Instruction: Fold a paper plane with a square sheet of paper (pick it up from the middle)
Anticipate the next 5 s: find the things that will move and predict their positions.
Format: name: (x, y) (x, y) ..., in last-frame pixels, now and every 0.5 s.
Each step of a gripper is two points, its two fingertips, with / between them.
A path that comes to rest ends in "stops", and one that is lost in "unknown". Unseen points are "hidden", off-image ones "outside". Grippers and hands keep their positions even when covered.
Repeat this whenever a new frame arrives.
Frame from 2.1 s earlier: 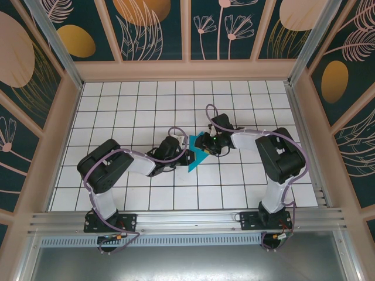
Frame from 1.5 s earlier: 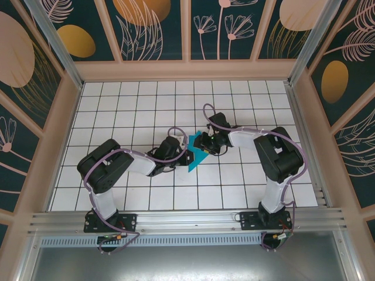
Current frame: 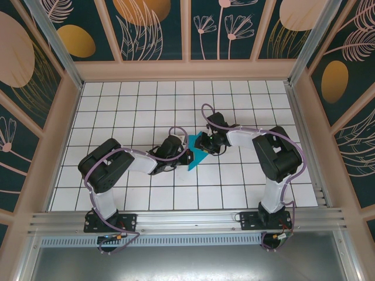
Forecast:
robot's right gripper: (197, 149)/(203, 151) (197, 146)/(203, 149) (198, 140)/(198, 140) (196, 148)/(196, 148) (199, 143)/(199, 143) (208, 134)/(209, 135) (196, 150)/(196, 150) (211, 129)/(211, 129) (193, 145)/(193, 145) (192, 151)/(193, 151) (193, 151)/(193, 151)

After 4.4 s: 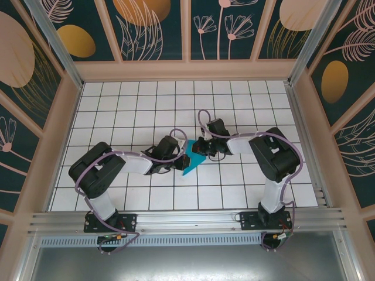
robot's left gripper: (189, 162)/(189, 162) (191, 155)/(191, 155) (190, 165)/(190, 165) (187, 170)/(187, 170) (184, 172)/(184, 172) (192, 161)/(192, 161) (188, 169)/(188, 169) (185, 173)/(186, 173) (186, 167)/(186, 167) (186, 169)/(187, 169) (187, 170)/(188, 170)

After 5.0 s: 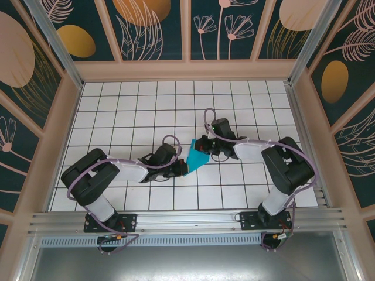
turquoise folded paper: (196, 156) (196, 156) (196, 156) (201, 150) (206, 143) (198, 151) (194, 156) (193, 158) (193, 158) (192, 159) (190, 159)
robot's left gripper: (187, 170)/(188, 170) (187, 170)/(188, 170) (188, 169)/(189, 169) (188, 169)/(188, 169) (185, 171)/(185, 170) (186, 165)/(187, 165) (188, 165)/(189, 165) (188, 166)/(188, 166) (188, 166)/(188, 166) (187, 167)/(188, 167) (180, 153)/(192, 152)
robot's right gripper: (195, 147)/(195, 147) (191, 160)/(191, 160) (191, 160)/(191, 160) (191, 162)/(191, 162) (207, 141)/(208, 141) (203, 143)/(203, 143) (193, 155)/(193, 155) (196, 148)/(196, 148) (193, 154)/(194, 154) (205, 136)/(206, 136) (203, 140)/(208, 142)

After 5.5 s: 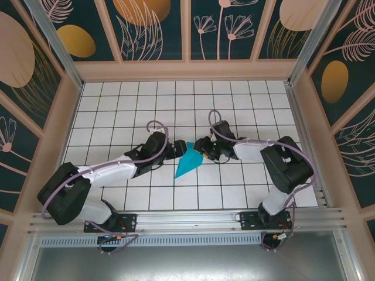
turquoise folded paper: (189, 160) (189, 160) (189, 160) (189, 159) (188, 157) (189, 150) (191, 131) (185, 129) (180, 128) (173, 131) (167, 134)
robot's left gripper: (168, 149)/(183, 145) (163, 151)/(178, 146) (163, 152)/(179, 147) (162, 152)/(178, 146) (161, 152)/(177, 146) (165, 152)/(179, 145) (179, 144)/(187, 138) (186, 141)/(189, 138) (183, 137)/(183, 137) (149, 136)/(149, 136) (156, 142)/(162, 143)
robot's right gripper: (195, 148)/(201, 153) (189, 148)/(195, 152) (193, 147)/(199, 151) (190, 149)/(195, 153) (185, 149)/(188, 152) (190, 142)/(190, 142) (192, 125)/(192, 126) (190, 127)/(190, 127) (197, 123)/(201, 127) (210, 125)/(218, 130) (211, 129)/(219, 134)

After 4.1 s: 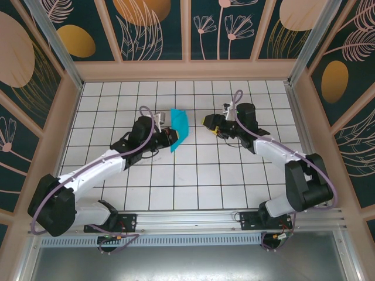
turquoise folded paper: (179, 128) (172, 131) (165, 135) (161, 137) (161, 137) (163, 139) (166, 142) (169, 144) (172, 146) (175, 146) (176, 146)
robot's left gripper: (177, 135)/(177, 135) (146, 140)/(147, 140) (159, 142)/(169, 142) (146, 127)/(163, 124) (133, 142)/(150, 135) (138, 142)/(154, 135) (154, 145)/(160, 142) (157, 151)/(165, 145) (160, 156)/(168, 148) (162, 158)/(170, 151) (166, 156)/(172, 150)
robot's right gripper: (202, 122)/(207, 127) (211, 125)/(219, 130) (210, 130)/(218, 135) (183, 147)/(184, 147) (163, 146)/(163, 146) (167, 150)/(168, 150) (182, 157)/(183, 157) (177, 149)/(178, 149) (179, 149)/(180, 149) (183, 150)/(185, 151) (184, 150)/(186, 151)

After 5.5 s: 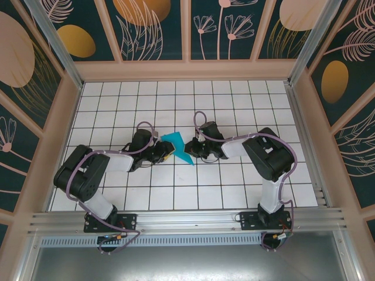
turquoise folded paper: (176, 146) (177, 146) (177, 146) (177, 145) (176, 146) (175, 147) (173, 148) (173, 152) (171, 152) stops
robot's left gripper: (172, 153)/(175, 149) (174, 151)/(174, 151) (175, 149)/(176, 149) (175, 149)/(175, 149) (175, 149)/(175, 149) (162, 142)/(167, 135) (156, 147)/(162, 139) (165, 150)/(169, 145) (168, 151)/(172, 147) (168, 153)/(172, 149) (169, 154)/(172, 151)
robot's right gripper: (185, 150)/(186, 151) (183, 147)/(187, 148) (184, 154)/(191, 150) (180, 157)/(185, 152) (179, 154)/(181, 151) (182, 152)/(182, 152) (180, 152)/(180, 152) (177, 157)/(177, 157) (174, 157)/(174, 157) stops

